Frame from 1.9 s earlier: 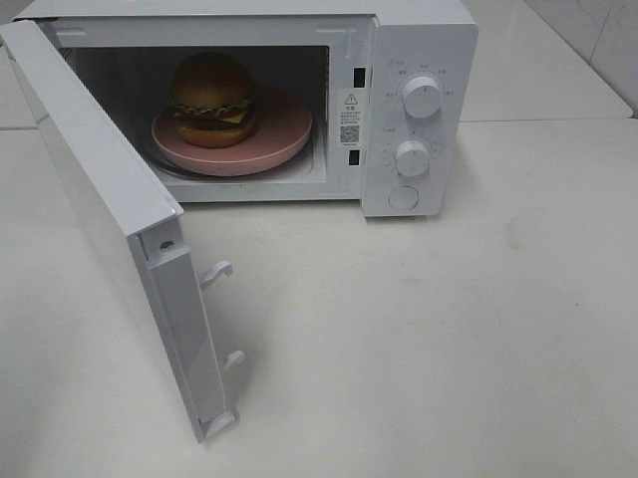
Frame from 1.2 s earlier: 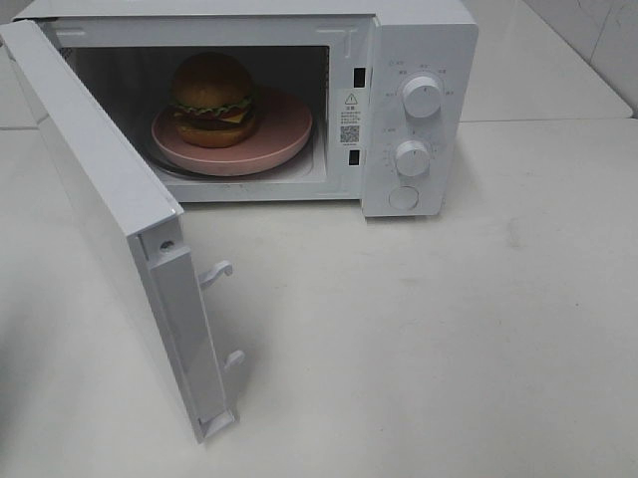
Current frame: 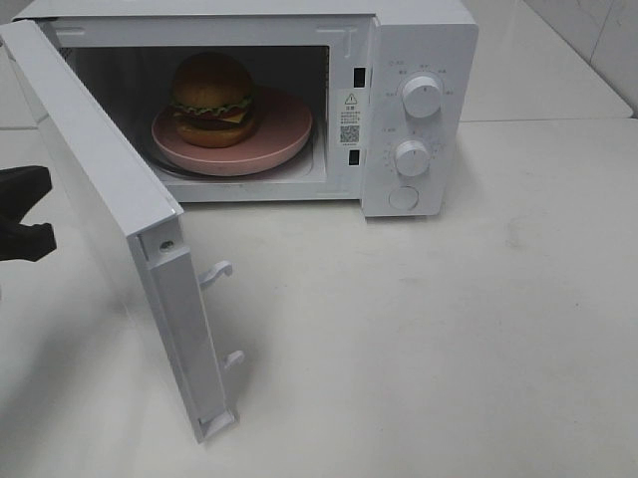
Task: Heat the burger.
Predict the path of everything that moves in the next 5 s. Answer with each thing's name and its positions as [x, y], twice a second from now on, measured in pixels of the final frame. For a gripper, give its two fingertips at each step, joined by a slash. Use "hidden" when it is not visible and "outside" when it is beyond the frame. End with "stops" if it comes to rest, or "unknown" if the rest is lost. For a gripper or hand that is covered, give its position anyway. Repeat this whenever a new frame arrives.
white microwave door: [114, 215] [155, 189] [187, 156] [204, 129] [204, 123] stops
left gripper: [48, 179]/[40, 173] [110, 160]/[102, 155] [178, 134]/[170, 130] [241, 116]/[232, 113] [273, 119]/[264, 116] [274, 120]/[262, 118] [298, 183]/[245, 177] [290, 277]/[198, 259] [167, 292]/[71, 272] outside outside

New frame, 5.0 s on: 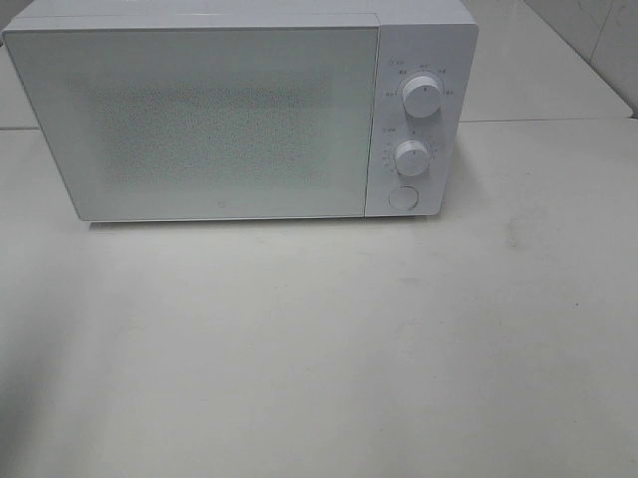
right gripper: outside outside outside outside outside outside outside outside outside [603, 85]/[636, 84] [546, 131]/[634, 127]

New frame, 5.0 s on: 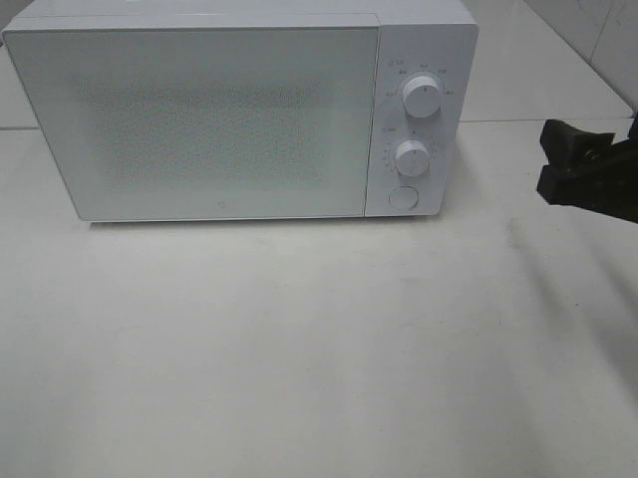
right gripper: [546, 131]/[634, 127] [483, 171]/[570, 165] [432, 191]/[512, 185] [395, 171]/[466, 167] [394, 166]/[455, 163] [393, 161]/[443, 159] [392, 156]/[433, 157] [394, 155]/[430, 159] [399, 160]/[426, 155] [404, 167]/[421, 149] [410, 174]/[416, 144]

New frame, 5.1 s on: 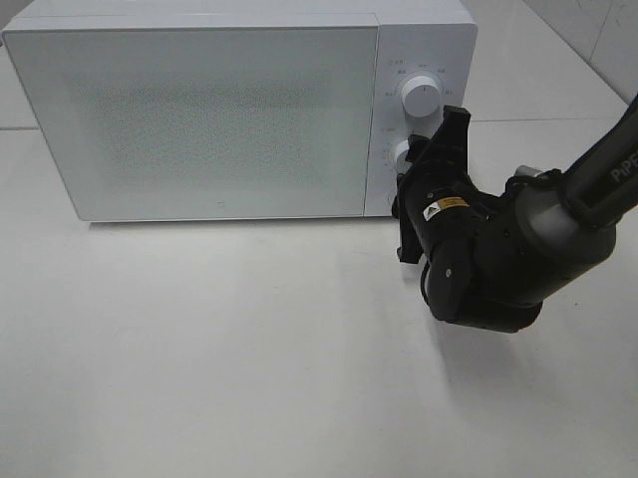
right gripper: [411, 175]/[415, 142] [407, 174]/[418, 142] [397, 184]/[408, 139] [383, 182]/[394, 140] [368, 173]/[375, 145] [354, 203]/[387, 177] [431, 275]/[482, 275] [530, 345]/[578, 362] [610, 384]/[636, 403] outside outside

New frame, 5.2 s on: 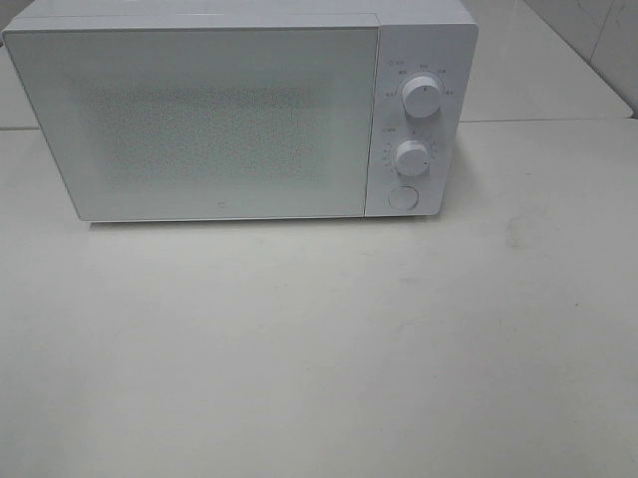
right gripper: outside outside outside outside [603, 116]/[636, 116] [552, 138]/[624, 134] [496, 180]/[579, 174] [432, 224]/[513, 217] [443, 215]/[502, 227] [458, 218]/[478, 234] [448, 227]/[452, 220]

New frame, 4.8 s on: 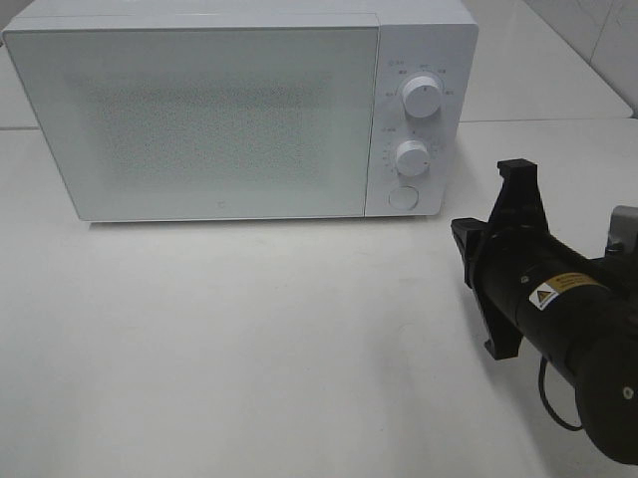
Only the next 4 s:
white microwave door: [204, 122] [204, 122] [204, 122] [204, 122] [204, 122] [204, 122] [204, 122] [203, 122] [165, 185]
right gripper: [458, 230]/[462, 223] [434, 223]/[437, 215] [413, 215]/[415, 207] [407, 209]/[409, 201] [404, 202]/[406, 194] [400, 204]/[402, 197] [399, 201]/[401, 194] stops

